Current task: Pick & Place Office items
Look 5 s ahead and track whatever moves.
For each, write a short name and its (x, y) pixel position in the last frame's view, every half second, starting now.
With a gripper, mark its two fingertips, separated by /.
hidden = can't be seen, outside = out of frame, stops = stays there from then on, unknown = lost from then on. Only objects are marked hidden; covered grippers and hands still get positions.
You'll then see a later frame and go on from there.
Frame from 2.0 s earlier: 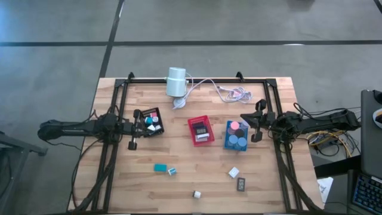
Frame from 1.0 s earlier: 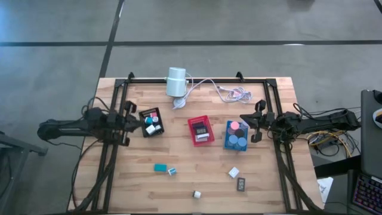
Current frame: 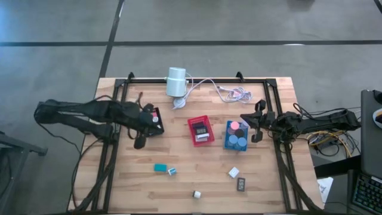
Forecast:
teal rectangular box: (160, 168) (160, 168) (160, 168) hidden hidden hidden hidden hidden (148, 131) (148, 131) (149, 133)
robot's left gripper: (162, 131)/(162, 131) (164, 153)/(164, 153) (164, 159)/(163, 164) (162, 160)/(159, 173) (161, 160)/(157, 174) (160, 163)/(158, 170) (159, 165)/(157, 170) (158, 148)/(155, 154) (151, 130)/(151, 135) stops

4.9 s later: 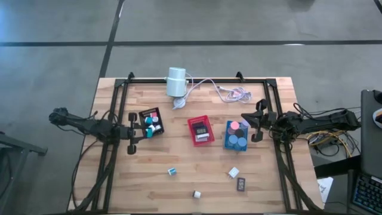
teal rectangular box: (149, 133) (149, 134) (149, 134) (149, 134) (149, 134) (147, 130) (151, 125) (174, 119) (194, 119) (202, 124) (202, 126)
robot's left gripper: (151, 131)/(151, 136) (151, 132)/(151, 138) (151, 132)/(151, 138) (151, 132)/(151, 138) (151, 132)/(151, 138) (149, 128)/(149, 133) (154, 124)/(154, 130) (174, 118)/(174, 123) (194, 118)/(195, 123) (201, 123)/(201, 128) (200, 125)/(200, 130)

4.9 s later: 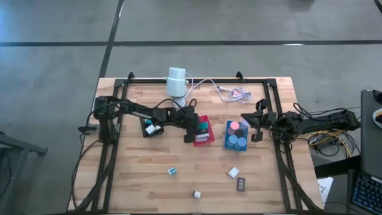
robot's left gripper: (201, 125)/(201, 130) (200, 123)/(200, 132) (200, 123)/(200, 131) (194, 116)/(194, 125) (170, 115)/(170, 117) (155, 119)/(155, 119) (149, 120)/(149, 120) (151, 123)/(151, 123) stops
robot's right gripper: (241, 115)/(241, 115) (241, 115)/(241, 115) (241, 115)/(241, 115) (241, 115)/(241, 115) (240, 115)/(240, 115) (240, 116)/(240, 116) (240, 116)/(240, 116) (240, 116)/(240, 116) (239, 117)/(239, 117) (229, 129)/(229, 128) (211, 165)/(206, 158)

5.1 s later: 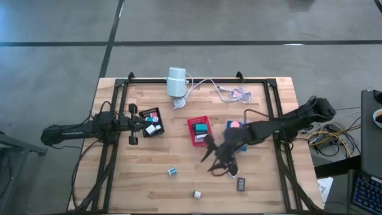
small white charger cube: (197, 195) (197, 195) (197, 195) hidden hidden hidden hidden (190, 156) (208, 132) (234, 118) (243, 117)
robot's right gripper: (208, 171)/(202, 163) (198, 193)/(189, 184) (198, 202)/(189, 194) (199, 201)/(190, 193) (201, 201)/(192, 194) (200, 199)/(193, 194) (197, 197)/(193, 193) (188, 182)/(184, 176) (210, 134)/(210, 127) (235, 118)/(237, 112) (245, 121)/(246, 115)

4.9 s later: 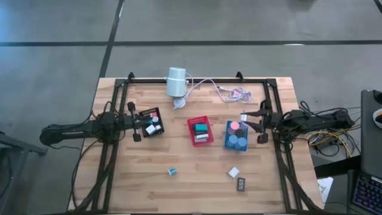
small white charger cube: (244, 118) (242, 115) (240, 114) (235, 114) (215, 114) (183, 115) (166, 117) (159, 123) (155, 123) (154, 125) (149, 124)
robot's right gripper: (245, 120)/(245, 114) (242, 119)/(243, 113) (240, 116)/(242, 111) (237, 117)/(238, 112) (215, 117)/(216, 112) (183, 118)/(183, 113) (166, 118)/(166, 113) (158, 124)/(158, 119) (154, 126)/(154, 122) stops

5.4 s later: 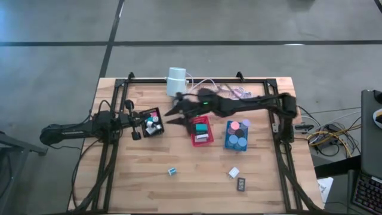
robot's right gripper: (165, 122)/(164, 116) (198, 110)/(198, 110) (226, 101)/(226, 101) (233, 108)/(233, 108) (234, 121)/(234, 121) (240, 141)/(240, 141) (237, 169)/(236, 163) (239, 188)/(237, 174) (243, 191)/(243, 176) stops

